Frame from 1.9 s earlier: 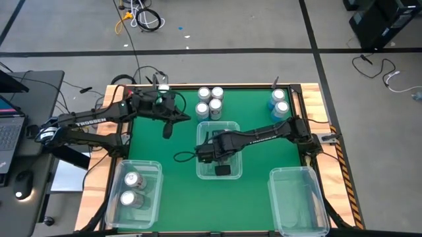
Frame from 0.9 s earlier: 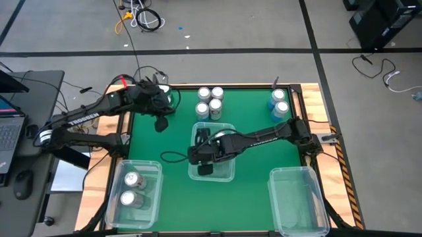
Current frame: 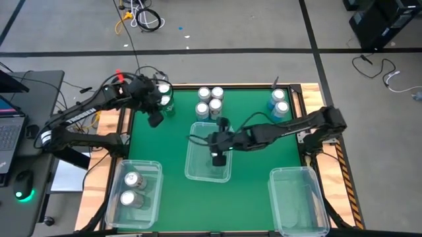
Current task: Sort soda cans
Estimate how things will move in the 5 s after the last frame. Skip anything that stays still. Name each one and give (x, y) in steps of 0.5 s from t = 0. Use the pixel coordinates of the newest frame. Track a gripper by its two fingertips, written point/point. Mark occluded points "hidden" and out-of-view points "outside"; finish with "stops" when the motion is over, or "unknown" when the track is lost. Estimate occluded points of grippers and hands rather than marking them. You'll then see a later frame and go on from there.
green soda can: (168, 106) (168, 106) (168, 106) (169, 105) (170, 103) (175, 98) (185, 110) (200, 129) hidden hidden hidden
robot's left gripper: (162, 108)/(162, 109) (164, 104)/(170, 111) (160, 98)/(169, 109) (162, 96)/(171, 106) (164, 100)/(172, 110) (165, 94)/(172, 104) (181, 99)/(185, 111) (195, 120)/(196, 133) (202, 125)/(203, 138) stops
robot's right gripper: (205, 140)/(205, 140) (210, 135)/(210, 135) (210, 138)/(210, 138) (210, 139)/(210, 139) (210, 139)/(210, 139) (210, 139)/(210, 139) (226, 122)/(226, 122) (228, 120)/(228, 120) (229, 124)/(229, 124) (230, 125)/(230, 125) (244, 127)/(244, 127)

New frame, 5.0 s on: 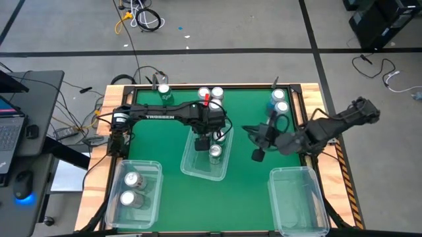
robot's left gripper: (204, 125)/(205, 138) (205, 126)/(206, 138) (203, 129)/(204, 141) (202, 123)/(203, 137) (202, 123)/(203, 137) (201, 120)/(202, 135) (196, 118)/(196, 133) (182, 97)/(183, 100) (168, 84)/(168, 84) (161, 84)/(166, 91) (160, 84)/(168, 92)

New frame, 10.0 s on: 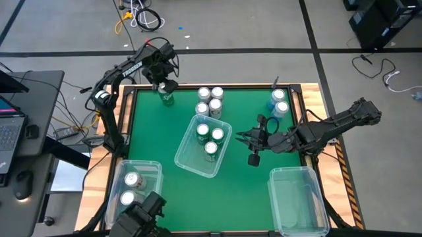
green soda can: (166, 95) (166, 95) (166, 95) (173, 96) (185, 100) (187, 110) stops
robot's left gripper: (159, 85)/(168, 92) (157, 89)/(166, 96) (158, 88)/(167, 95) (166, 84)/(170, 88) (171, 80)/(171, 80) (177, 98)/(177, 99) (188, 104)/(188, 104) (188, 100)/(192, 106) (186, 102)/(191, 108) (186, 102)/(191, 109) (185, 105)/(190, 112)

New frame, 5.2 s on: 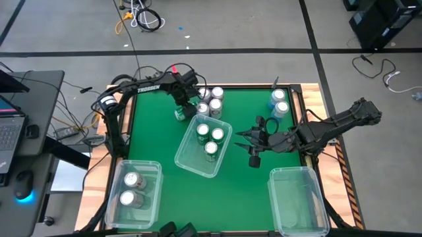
green soda can: (186, 111) (180, 115) (179, 114) (178, 114) (173, 113) (173, 113) (173, 112) (173, 112) (173, 113) stops
robot's left gripper: (184, 108)/(189, 115) (179, 109)/(182, 113) (182, 107)/(185, 113) (177, 105)/(181, 115) (170, 104)/(174, 114) (171, 103)/(175, 113) (175, 106)/(179, 115) (175, 104)/(178, 113) (175, 106)/(179, 116) (174, 107)/(177, 114) (174, 111)/(175, 114)

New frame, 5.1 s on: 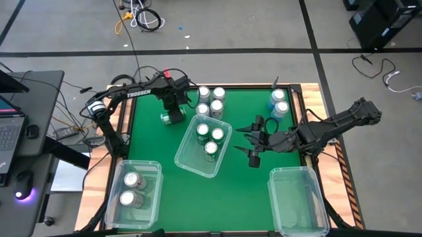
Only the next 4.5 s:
robot's left gripper: (174, 111)/(175, 114) (175, 108)/(179, 117) (176, 104)/(179, 113) (185, 96)/(187, 99) (187, 102)/(187, 102) (177, 123)/(177, 123) stops
robot's right gripper: (234, 146)/(236, 132) (233, 146)/(236, 131) (233, 146)/(236, 130) (231, 127)/(235, 117) (237, 117)/(238, 114) (256, 114)/(259, 111) (266, 107)/(275, 101) (274, 108)/(285, 100) (275, 112)/(286, 104) (271, 114)/(279, 107)

